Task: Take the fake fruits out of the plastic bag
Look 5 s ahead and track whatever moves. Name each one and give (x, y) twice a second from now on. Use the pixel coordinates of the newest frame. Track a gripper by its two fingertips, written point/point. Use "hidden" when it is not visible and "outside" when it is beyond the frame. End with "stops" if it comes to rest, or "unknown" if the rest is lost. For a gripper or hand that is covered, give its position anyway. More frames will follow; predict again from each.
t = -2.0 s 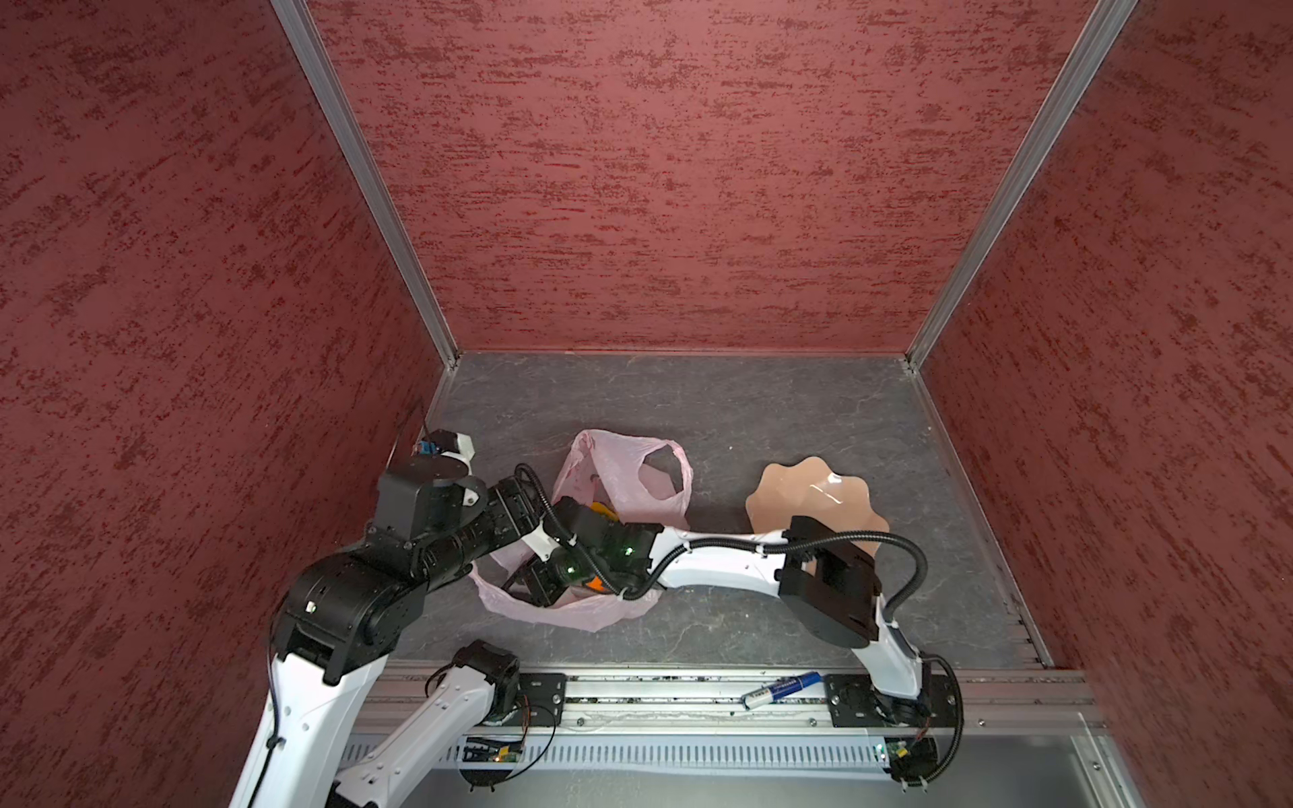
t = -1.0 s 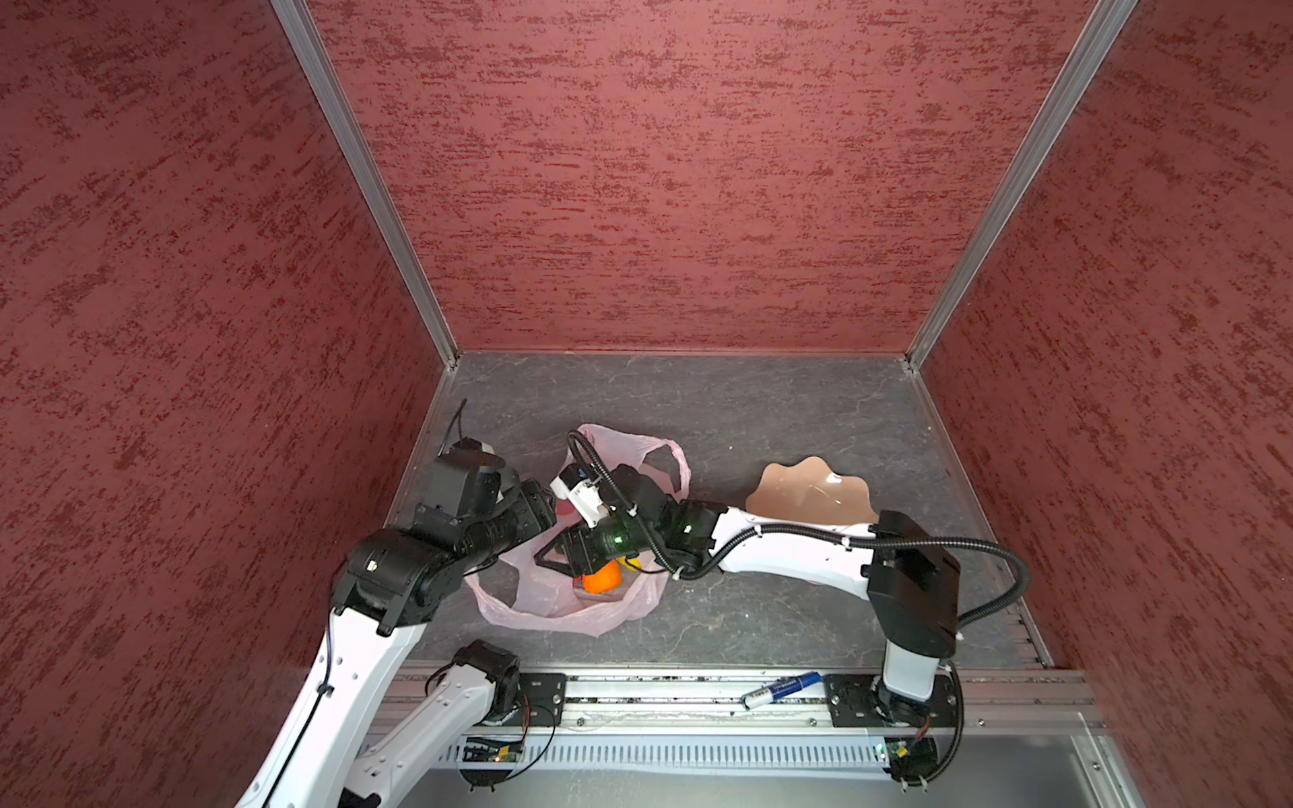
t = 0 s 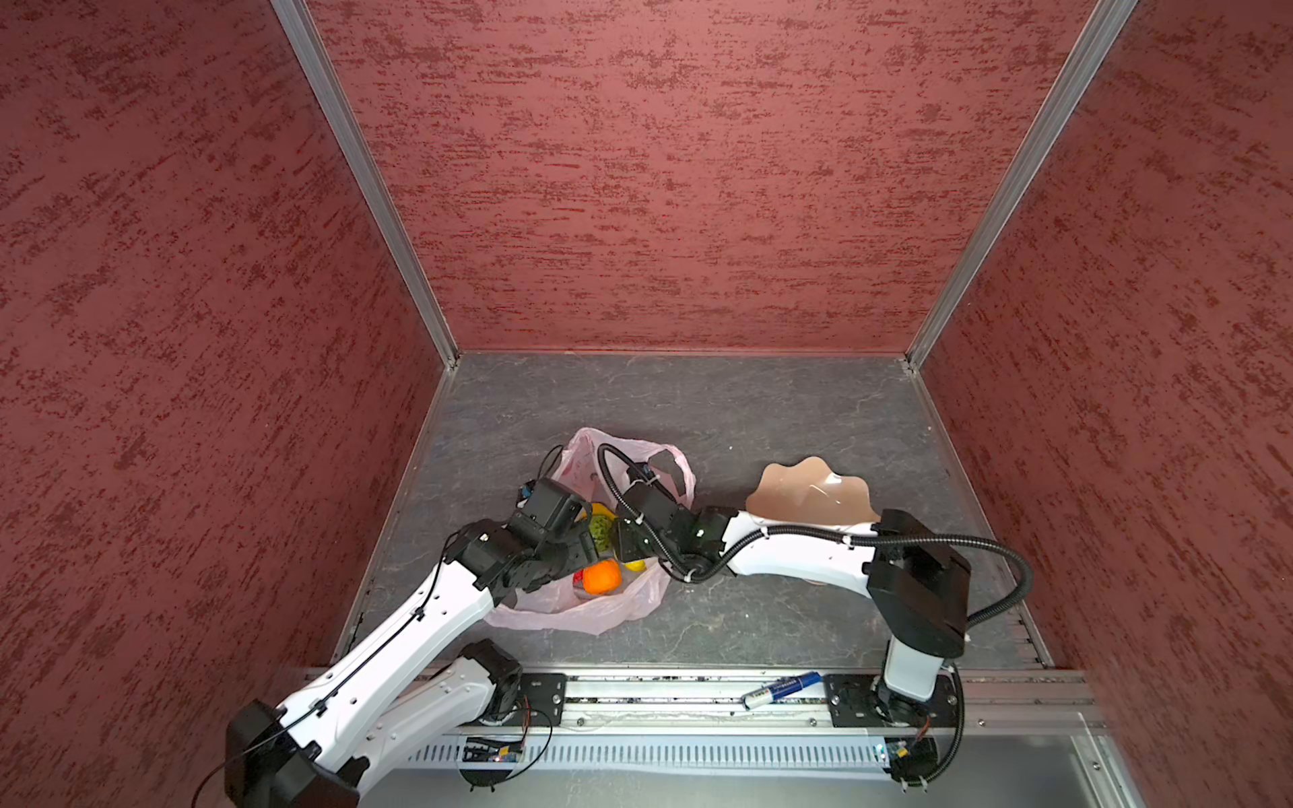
pink plastic bag: (602, 537) (614, 542) (627, 545) (634, 544) (628, 550) (626, 553) (625, 553) (624, 550) (624, 546) stops
robot's left gripper: (551, 564)/(592, 546) (546, 571)/(595, 548) (537, 576)/(589, 553) (542, 580)/(594, 559) (567, 615)/(621, 602) (569, 630)/(624, 618) (541, 608)/(598, 589) (531, 608)/(584, 586) (540, 607)/(591, 584) (542, 606)/(592, 582) (538, 593)/(586, 567)
robot's right gripper: (611, 532)/(631, 529) (645, 522)/(666, 520) (693, 542)/(714, 542) (693, 544)/(714, 542) (647, 545)/(670, 538) (623, 550)/(652, 541) (621, 557)/(655, 546) (630, 555)/(664, 544) (626, 540)/(660, 532) stops

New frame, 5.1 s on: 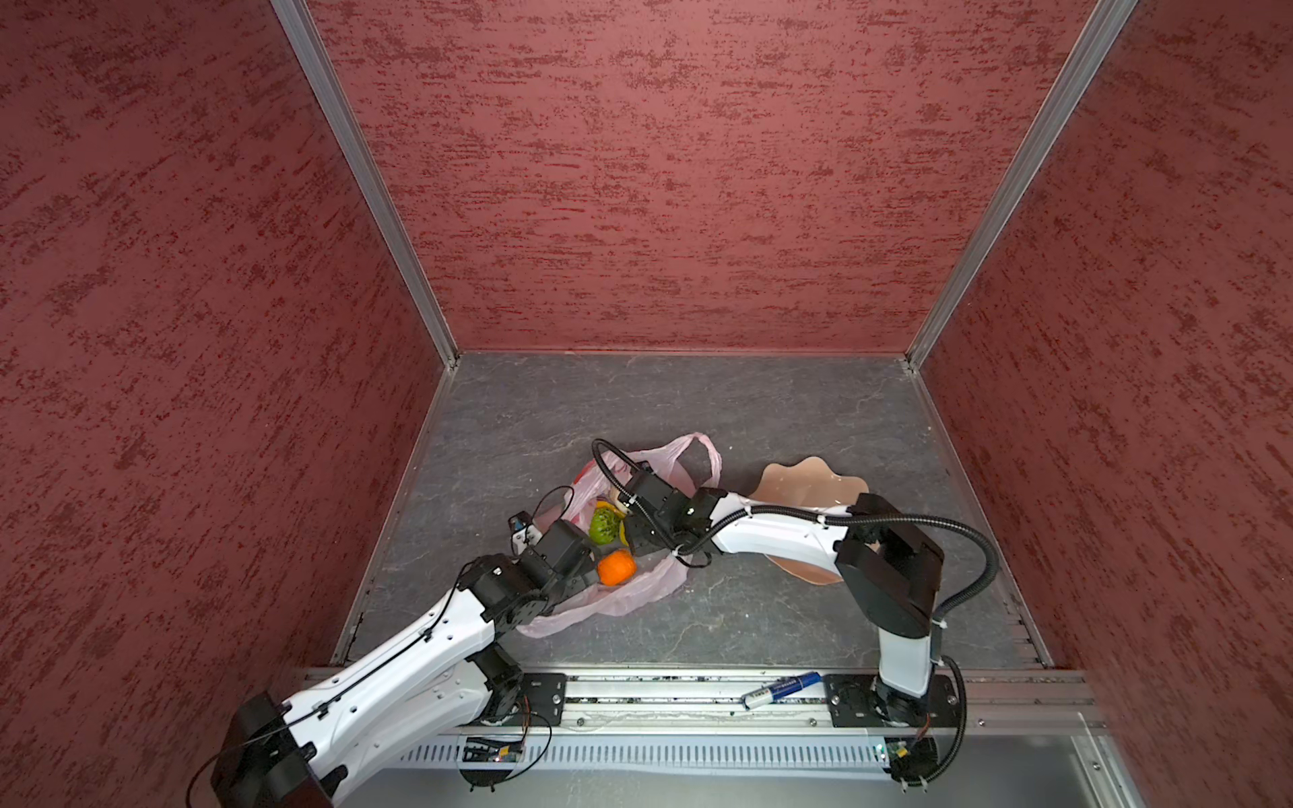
yellow lemon: (636, 531) (637, 516) (651, 493) (701, 466) (782, 448) (813, 485) (815, 509) (813, 519) (814, 520) (816, 521) hidden
robot's right gripper: (629, 534)/(653, 526) (630, 520)/(655, 511) (637, 507)/(661, 498) (698, 439)/(723, 435) (782, 435)/(809, 437) (807, 487)/(832, 494) (807, 510)/(830, 519) (805, 520)/(830, 529) (802, 516)/(838, 528) (785, 470)/(816, 476) (653, 496)/(679, 490)

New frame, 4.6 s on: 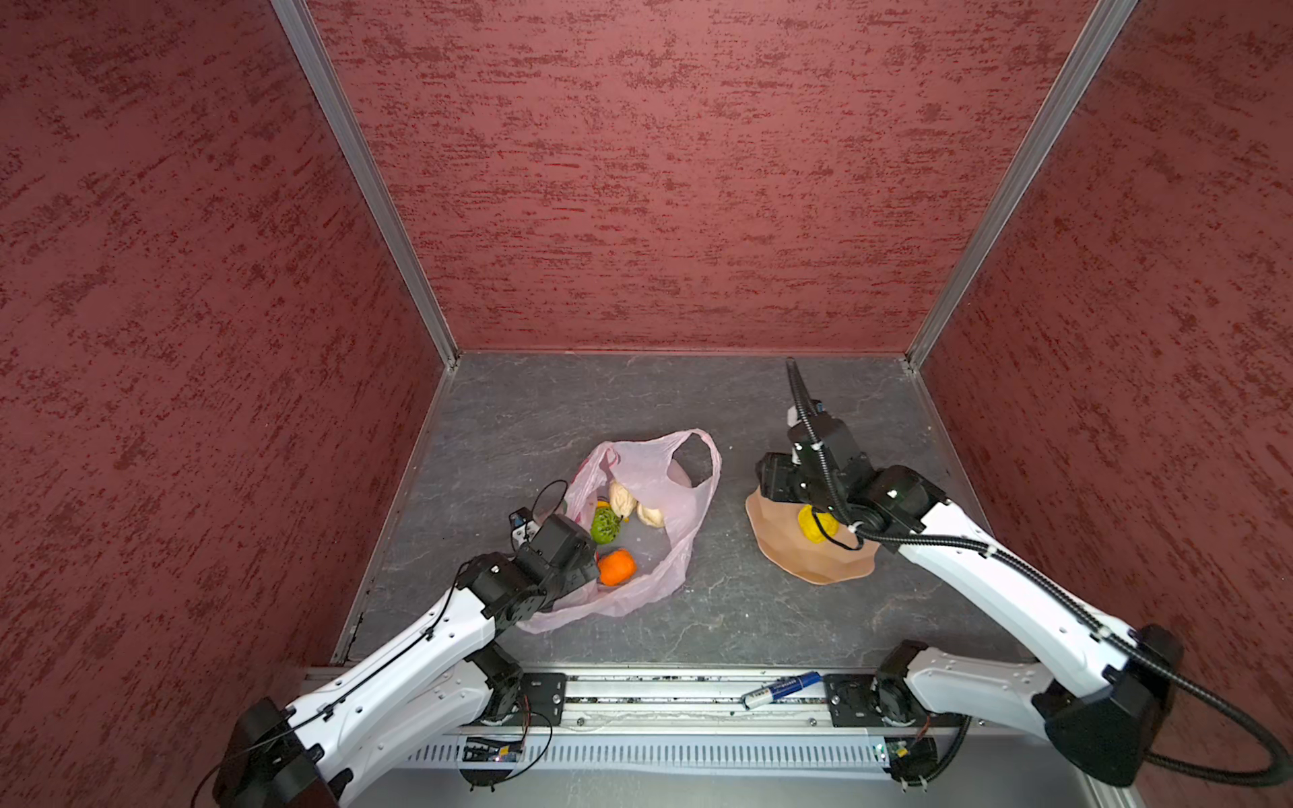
orange fruit: (616, 568) (616, 568) (615, 569) (613, 570) (610, 572) (608, 568) (616, 551) (623, 534) (656, 499) (737, 462) (809, 476)
robot's right gripper: (756, 468)/(787, 470) (633, 509)/(659, 501) (613, 549)/(646, 536) (602, 552)/(635, 538) (597, 558)/(630, 545) (596, 569)/(628, 555) (603, 565)/(626, 555) (614, 534)/(638, 524) (645, 494)/(671, 485) (740, 453)/(767, 451) (809, 474)/(836, 477)

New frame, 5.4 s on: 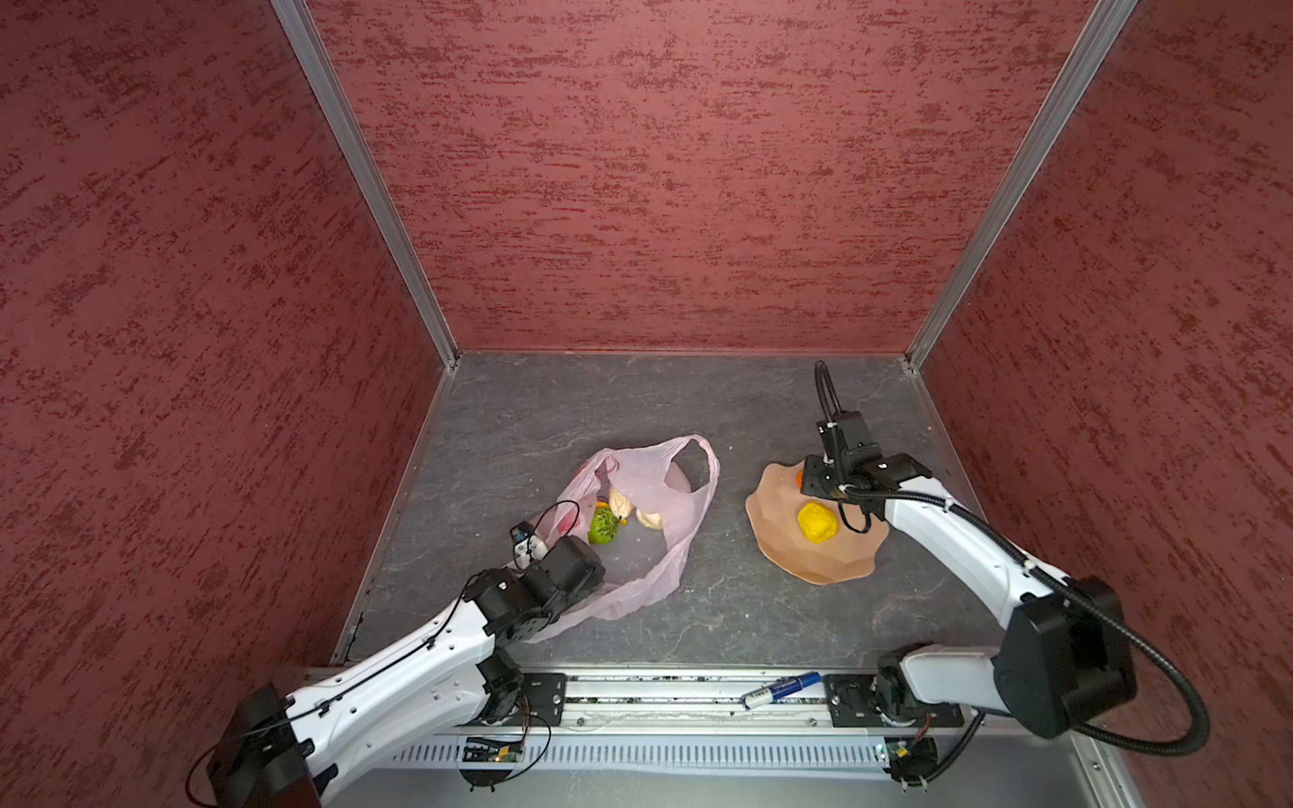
robot's right gripper: (805, 476)/(831, 480) (799, 490)/(823, 494) (797, 496)/(825, 500) (796, 479)/(828, 484) (690, 469)/(719, 465) (617, 516)/(642, 510) (586, 510)/(610, 504) (594, 495)/(623, 489) (601, 490)/(637, 483) stops

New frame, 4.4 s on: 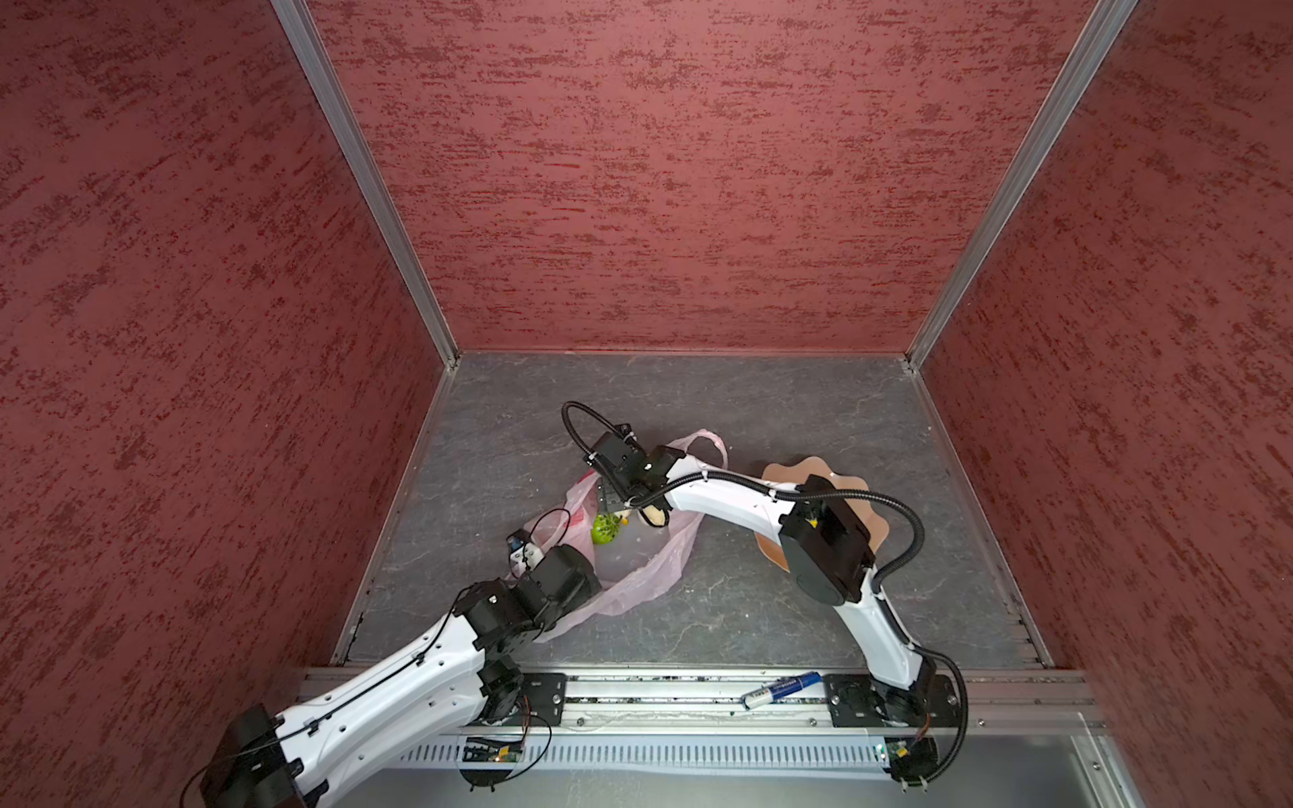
beige pear-shaped fruit: hidden hidden hidden hidden (618, 492) (658, 477) (763, 469) (836, 491) (833, 495) stops
robot's right gripper: (608, 491)/(646, 485) (602, 491)/(638, 485) (605, 492)/(632, 487) (606, 481)/(632, 477) (611, 500)/(637, 493) (650, 484)/(677, 477) (780, 477)/(810, 479) (841, 497)/(870, 505) (843, 506)/(871, 513) (830, 507)/(857, 514) (825, 506)/(853, 513)

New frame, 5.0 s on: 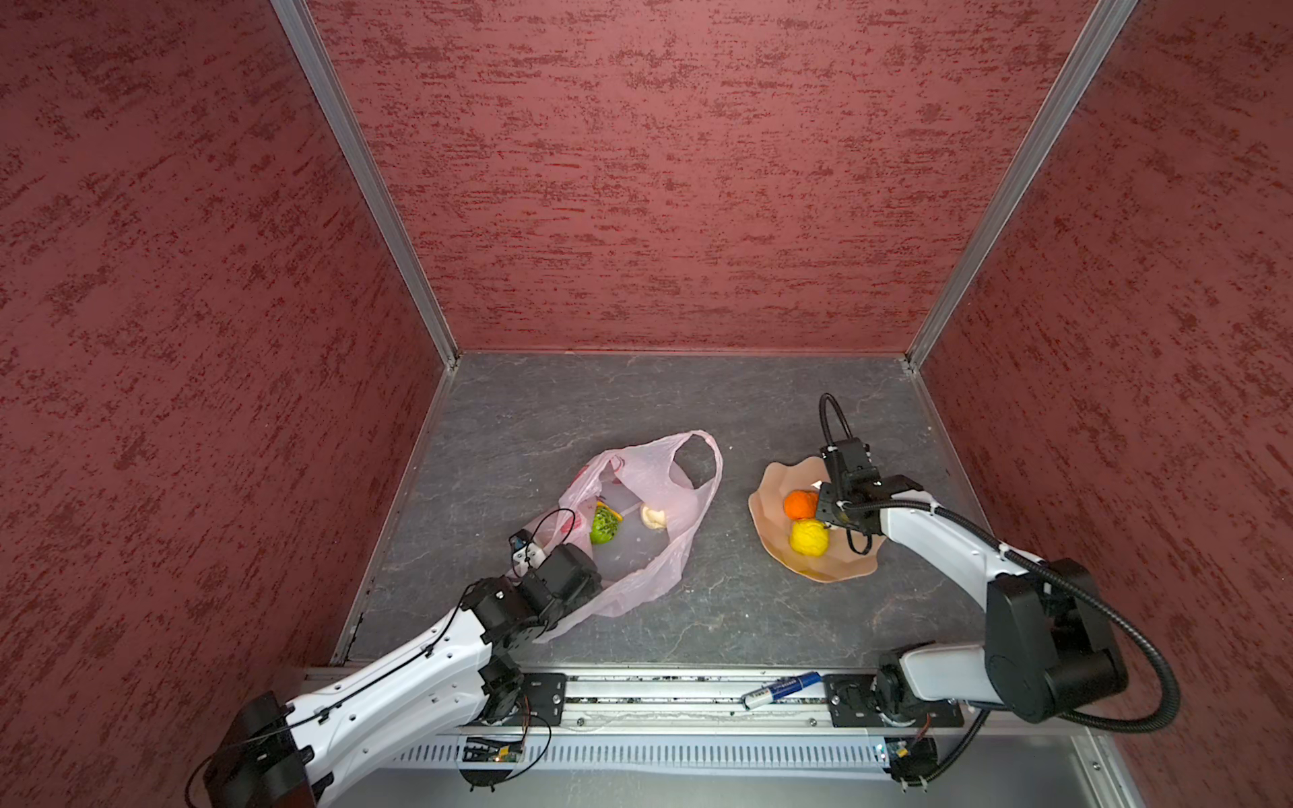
robot's right gripper: (825, 506)/(853, 513) (823, 507)/(857, 516) (784, 471)/(817, 472) (653, 484)/(678, 472) (602, 519)/(623, 505) (597, 532)/(620, 515) (591, 530)/(619, 511) (588, 527)/(618, 508) (585, 529)/(615, 511) (587, 523)/(612, 509) (590, 513)/(615, 499)

